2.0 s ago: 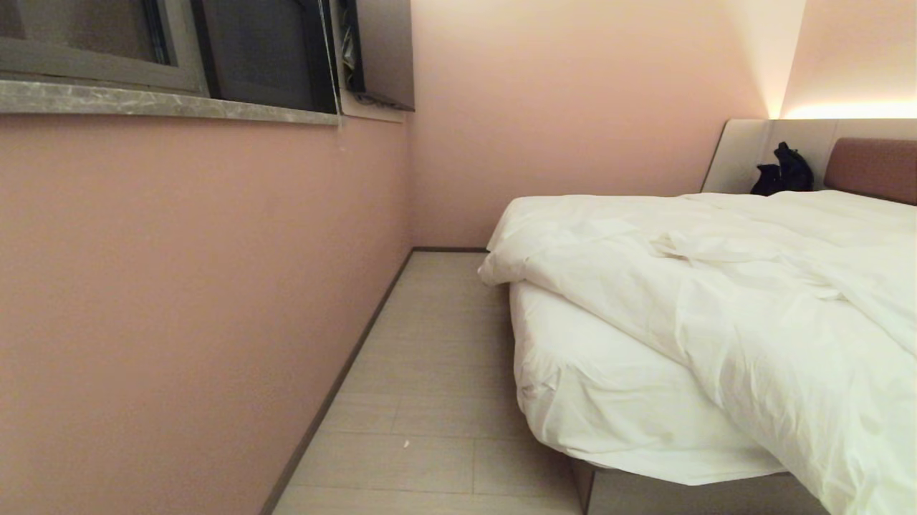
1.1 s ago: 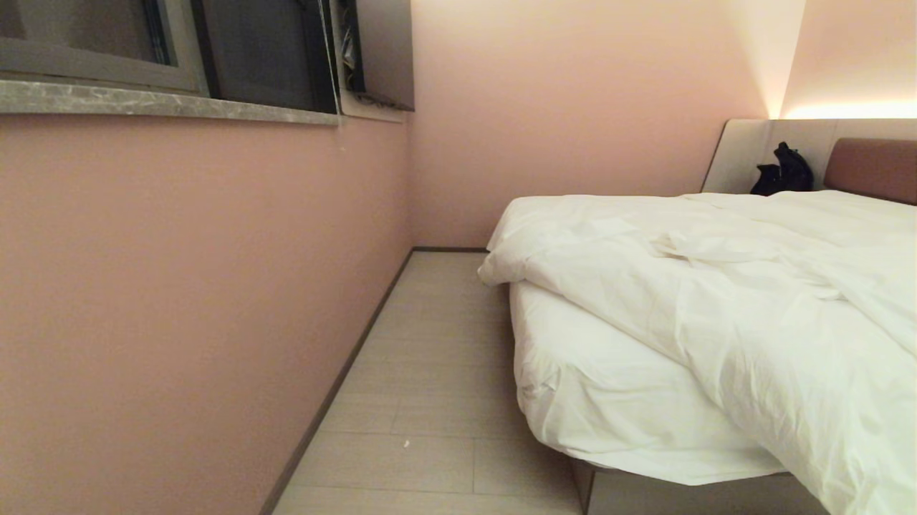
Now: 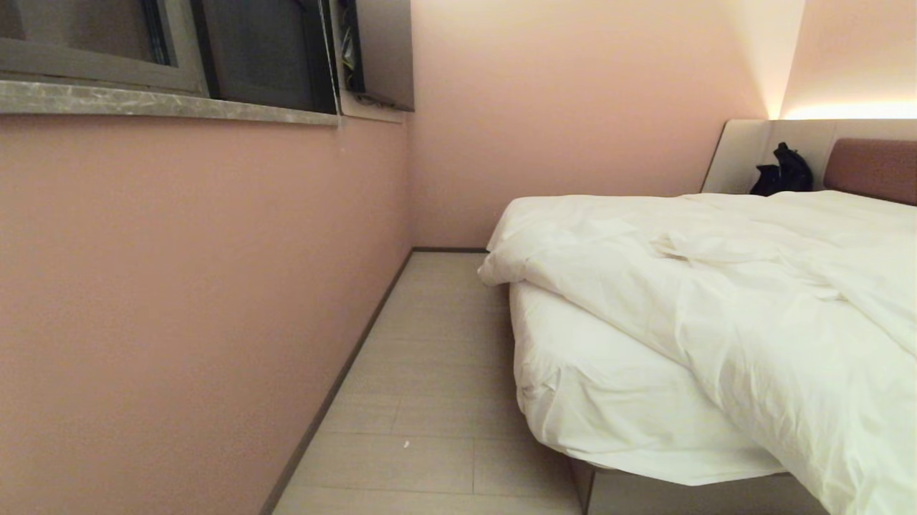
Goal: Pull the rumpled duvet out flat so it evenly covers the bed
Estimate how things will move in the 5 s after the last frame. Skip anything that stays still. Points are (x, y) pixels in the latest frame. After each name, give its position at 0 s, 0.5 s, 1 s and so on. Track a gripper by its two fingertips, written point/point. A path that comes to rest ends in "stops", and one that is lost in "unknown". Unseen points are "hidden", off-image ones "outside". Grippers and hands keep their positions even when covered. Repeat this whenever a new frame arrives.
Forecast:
white duvet: (736, 286) (744, 292) (749, 298) stops

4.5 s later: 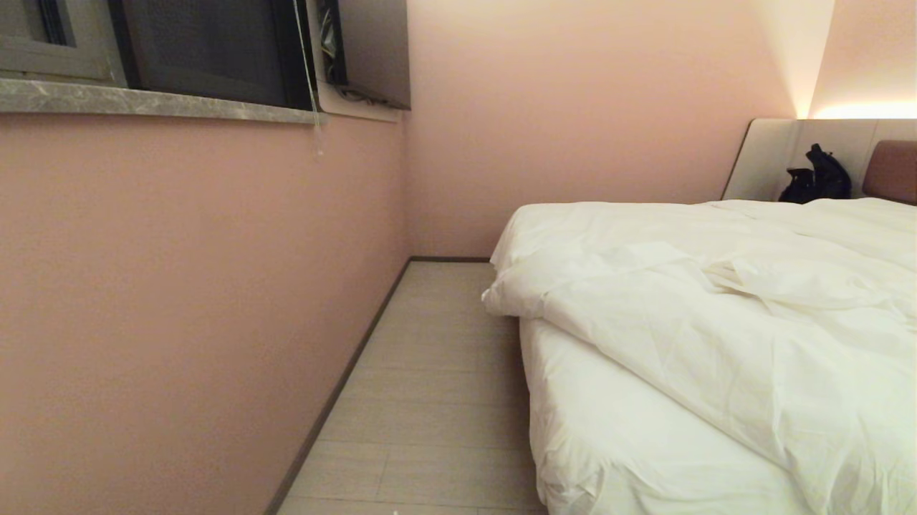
robot's right gripper: outside outside outside outside (903, 255)/(903, 255) (868, 299)/(869, 299) (836, 306)/(866, 318) (807, 300)/(860, 326) (795, 287)/(853, 317) (786, 287)/(844, 320) (778, 282)/(833, 317)

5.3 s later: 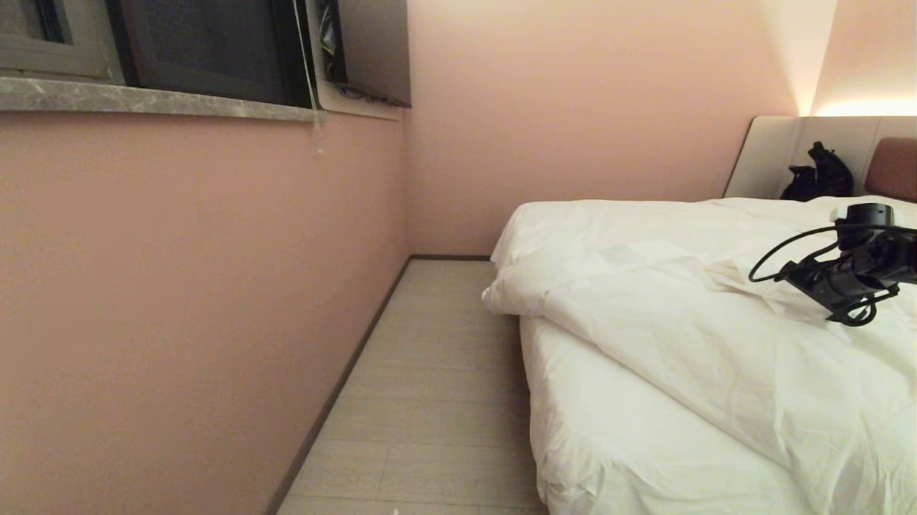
white duvet: (752, 300) (752, 300) (752, 300) (752, 299) (748, 296) (744, 293) (738, 292) (732, 306) (727, 322) (720, 332) (717, 337)
robot's right gripper: (771, 278)/(824, 314) (768, 278)/(819, 315) (779, 290)/(806, 309) (799, 285)/(800, 286) (778, 266)/(779, 267) (710, 261)/(711, 261) (738, 234)/(739, 235) (775, 265)/(776, 266) (769, 303)/(770, 303) (791, 321)/(791, 321) (789, 340)/(789, 339)

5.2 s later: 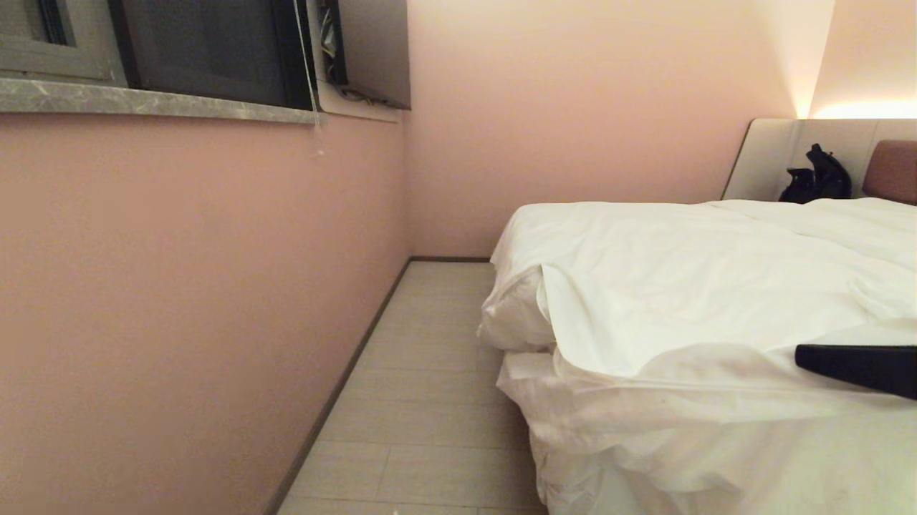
white duvet: (716, 339) (715, 344) (699, 360) stops
robot's right gripper: (790, 346)/(790, 345) (782, 370)/(782, 364) (768, 452)/(774, 392) (776, 454)/(787, 385) (715, 339)/(768, 337) (750, 289)/(750, 289) (791, 310)/(792, 310) (833, 306)/(833, 306) outside outside outside

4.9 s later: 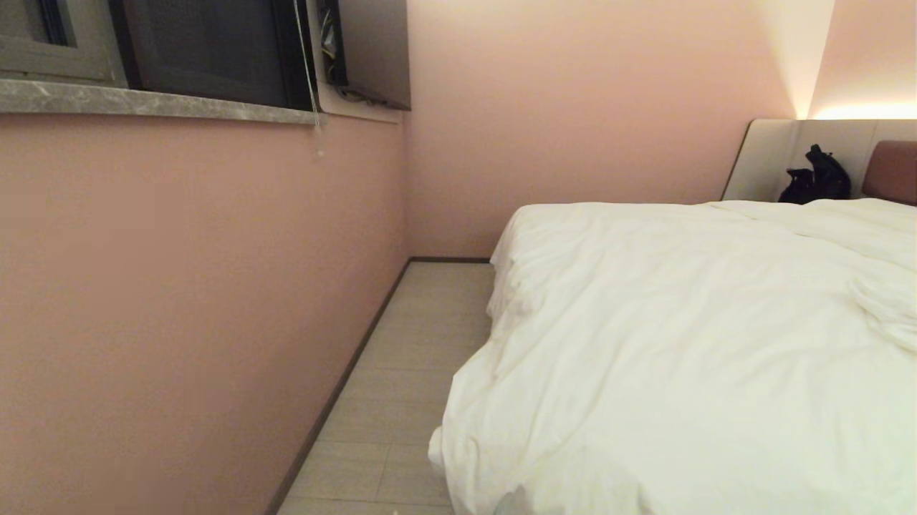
white duvet: (699, 362) (699, 362) (699, 362) (699, 362) (699, 362) (699, 362) (699, 362) (696, 360) (695, 358) (690, 358) (675, 358)

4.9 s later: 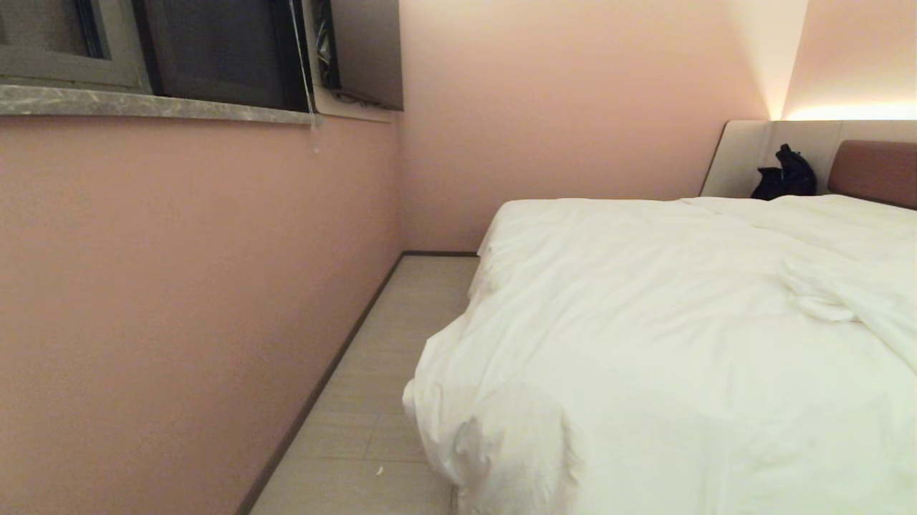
white duvet: (681, 358) (660, 360) (640, 363) (618, 365) (592, 366) (558, 366) (518, 366) (479, 366) (439, 367) (399, 368) (375, 368)

